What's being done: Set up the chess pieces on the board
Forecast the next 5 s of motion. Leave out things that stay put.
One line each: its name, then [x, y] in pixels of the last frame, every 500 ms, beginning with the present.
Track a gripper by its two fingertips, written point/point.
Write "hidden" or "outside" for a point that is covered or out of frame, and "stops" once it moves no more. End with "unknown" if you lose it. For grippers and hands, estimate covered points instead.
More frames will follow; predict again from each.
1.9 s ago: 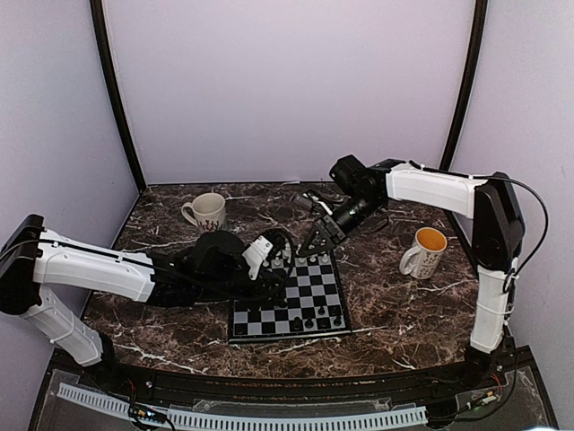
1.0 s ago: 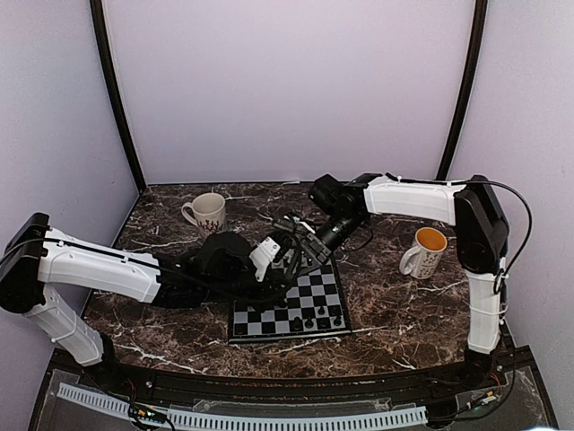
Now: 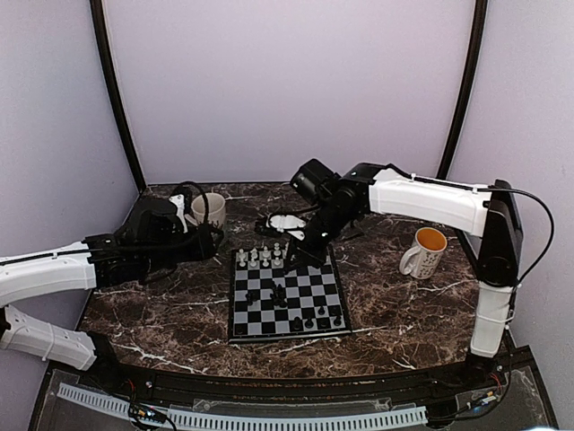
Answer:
black chess knight: [286, 273] hidden [254, 327] stops
left gripper: [223, 234]/[220, 240] [209, 225]/[206, 231] [208, 231]/[205, 236] [209, 233]/[205, 238] [210, 234]/[206, 239] [211, 235]/[207, 239] [213, 238]/[209, 243] [215, 243]/[212, 248] [217, 245]/[213, 251] stops
right gripper: [285, 270]/[290, 271] [262, 316]/[267, 316] [253, 325]/[258, 325] [251, 327]/[257, 327] [250, 327]/[257, 327] [250, 326]/[259, 327] [257, 312]/[267, 314] [267, 293]/[277, 295] [273, 281]/[283, 284] [273, 280]/[279, 282] [273, 276]/[278, 278]

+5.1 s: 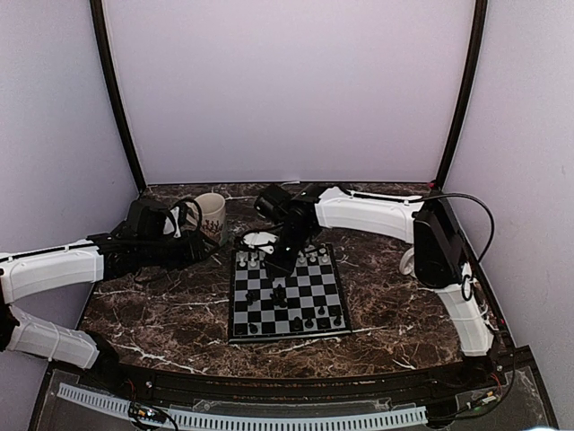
black chess pawn: [274, 278] [295, 285] [303, 298] [310, 310] stops
tall black chess piece: [282, 303] [282, 303] [282, 303] [282, 303] [282, 303] [282, 303] [282, 303] [282, 302] [282, 301] [287, 297] [293, 293]
black chess pawn: [279, 289] [279, 289] [279, 289] [279, 289] [279, 289] [279, 289] [279, 289] [277, 288] [276, 287] [267, 286] [259, 287]
left gripper: [220, 245]/[216, 251] [220, 246]/[216, 251] [220, 249]/[216, 254] [220, 251]/[216, 256] [220, 252]/[216, 256] [221, 253]/[217, 257] [222, 253]/[218, 258] [223, 254]/[219, 259] [224, 256]/[220, 261] stops
right gripper: [273, 276]/[278, 277] [293, 283]/[299, 284] [301, 296]/[306, 297] [307, 307]/[313, 308] [304, 306]/[310, 307] [295, 295]/[302, 295] [286, 286]/[293, 287] [282, 292]/[290, 294] [278, 299]/[287, 300] [283, 296]/[290, 298] [290, 293]/[295, 294]

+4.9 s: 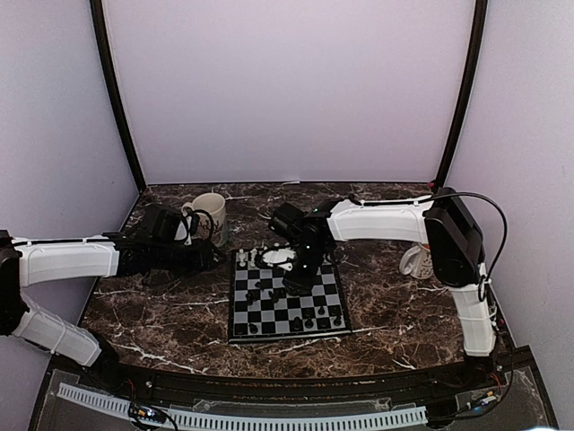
tall black chess piece: [292, 294] [297, 293] [306, 283] [300, 273] [300, 272] [300, 270] [300, 269] [289, 274] [280, 299] [278, 326] [282, 325]
left gripper: [226, 258]/[222, 262] [228, 258]/[224, 262] [250, 254]/[247, 261] [270, 256]/[267, 263] [287, 258]/[283, 264] [301, 259]/[297, 266] [302, 262]/[299, 266] [290, 269]/[287, 272] [282, 299]/[276, 301] [281, 324]/[275, 325] [285, 323]/[280, 325]
right gripper: [289, 293]/[294, 295] [293, 292]/[299, 294] [304, 282]/[309, 284] [299, 273]/[303, 276] [299, 271]/[304, 274] [299, 269]/[304, 273] [299, 268]/[305, 272] [314, 252]/[321, 256] [321, 249]/[329, 252] [319, 251]/[327, 255] [320, 255]/[328, 258]

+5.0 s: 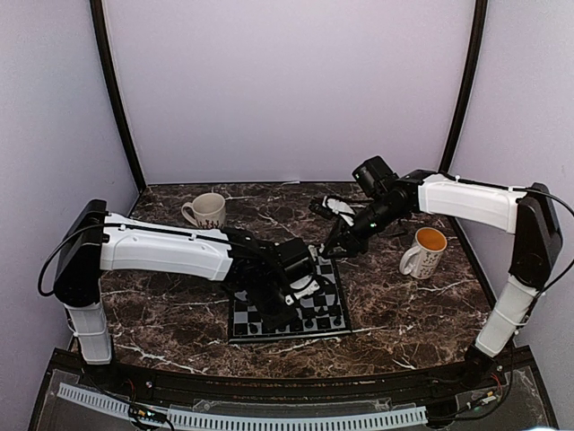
black chess pawn: hidden hidden hidden hidden [282, 294] [282, 294] [282, 294] [282, 294] [282, 294] [287, 295] [296, 298]
left gripper: [285, 323]/[280, 325] [285, 323]/[280, 325] [287, 322]/[278, 325] [279, 302]/[267, 307] [249, 269]/[242, 280] [231, 268]/[226, 281] [229, 264]/[220, 278] [230, 265]/[222, 279] [233, 267]/[224, 280] [235, 268]/[227, 281] [238, 270]/[230, 282]
right gripper: [320, 255]/[328, 258] [321, 257]/[329, 259] [321, 257]/[329, 260] [328, 219]/[336, 223] [320, 219]/[328, 223] [291, 275]/[301, 278] [280, 289]/[293, 290] [277, 293]/[290, 296] [277, 296]/[290, 300] [283, 297]/[294, 302] [293, 299]/[301, 303]

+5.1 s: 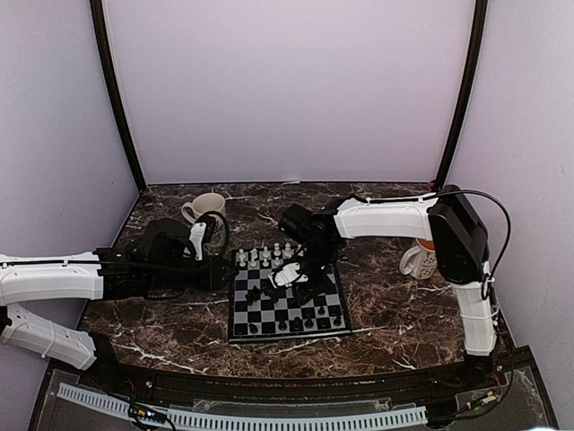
black chess pawn: [299, 299] [299, 299] [304, 297] [315, 288] [324, 280] [325, 278] [325, 277] [321, 267] [314, 248] [305, 242] [306, 240]
left gripper: [239, 270]/[231, 282] [241, 270]/[233, 282] [245, 271]/[238, 283] [256, 272]/[248, 284] [267, 272]/[256, 285] [267, 273]/[258, 286] [267, 273]/[258, 286] [274, 270]/[265, 283] [287, 264]/[276, 277] [300, 257]/[289, 269] [308, 247]/[299, 260]
right gripper: [295, 300]/[303, 304] [296, 300]/[304, 303] [299, 284]/[307, 286] [310, 265]/[317, 267] [320, 255]/[327, 258] [321, 264]/[328, 266] [321, 277]/[328, 277] [318, 266]/[324, 267] [313, 245]/[317, 248] [304, 240]/[308, 243] [305, 238]/[308, 241]

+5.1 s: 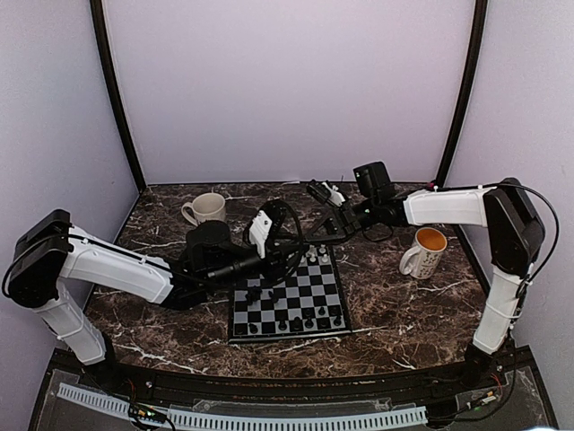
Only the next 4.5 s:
black chess pawn: [306, 240] [306, 240] [302, 246] hidden [290, 304] [293, 309] [294, 313] stops
left gripper: [309, 245]/[300, 259] [309, 243]/[304, 250] [303, 245]/[299, 250] [288, 278]/[284, 281] [289, 299]/[283, 302] [295, 307]/[290, 309] [297, 311]/[291, 313] [297, 312]/[291, 314] [298, 312]/[290, 314] [289, 287]/[278, 291]
right gripper: [305, 238]/[309, 241] [306, 236]/[309, 241] [319, 225]/[322, 230] [332, 232]/[335, 238] [335, 240]/[338, 247] [335, 243]/[339, 250] [336, 245]/[339, 251] [336, 247]/[340, 252] [336, 247]/[340, 252] [336, 226]/[340, 231]

